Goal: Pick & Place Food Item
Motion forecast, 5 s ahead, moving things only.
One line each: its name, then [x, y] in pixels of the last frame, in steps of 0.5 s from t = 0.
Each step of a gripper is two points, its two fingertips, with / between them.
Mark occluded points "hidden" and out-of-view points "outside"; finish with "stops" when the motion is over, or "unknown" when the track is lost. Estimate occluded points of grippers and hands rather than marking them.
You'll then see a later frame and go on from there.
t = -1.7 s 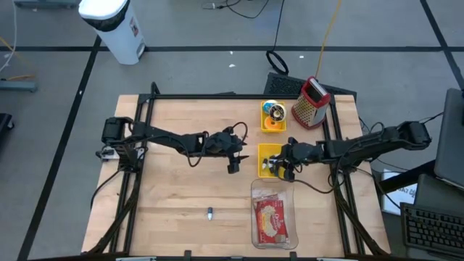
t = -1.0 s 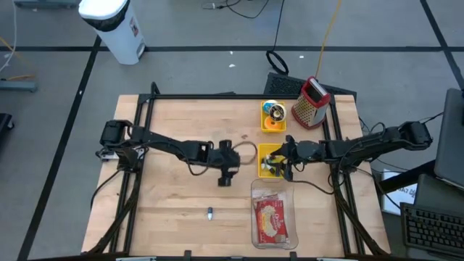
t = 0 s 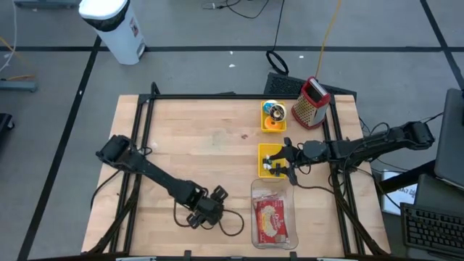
robot's left gripper: [219, 207]/[211, 216] [220, 202]/[213, 211] [220, 182]/[221, 194] [211, 190]/[213, 201] [204, 188]/[207, 198] [206, 190]/[207, 193] [236, 150]/[235, 153] [246, 140]/[246, 143] [248, 142]/[248, 145] [250, 144]/[250, 147] [250, 149]/[250, 154]
robot's right gripper: [269, 169]/[268, 160] [269, 169]/[268, 160] [269, 169]/[268, 160] [269, 169]/[269, 160] [269, 169]/[269, 160] [269, 169]/[268, 160] [260, 153]/[262, 146] [249, 148]/[252, 141] [246, 148]/[249, 139] [246, 148]/[248, 143] [247, 147]/[247, 144]

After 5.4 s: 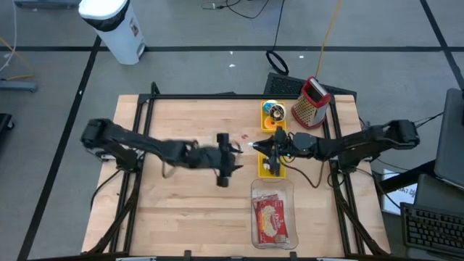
small dark bottle with white cap: [253, 145] [267, 154] [272, 158] stops
robot's left gripper: [244, 152]/[244, 164] [214, 133]/[216, 142] [198, 131]/[199, 138] [195, 135]/[197, 141] [191, 142]/[191, 149] stops
robot's right gripper: [252, 146]/[253, 144] [269, 156]/[269, 153] [274, 162]/[275, 158] [279, 163]/[280, 158] [290, 157]/[289, 151] [291, 151]/[292, 145] stops

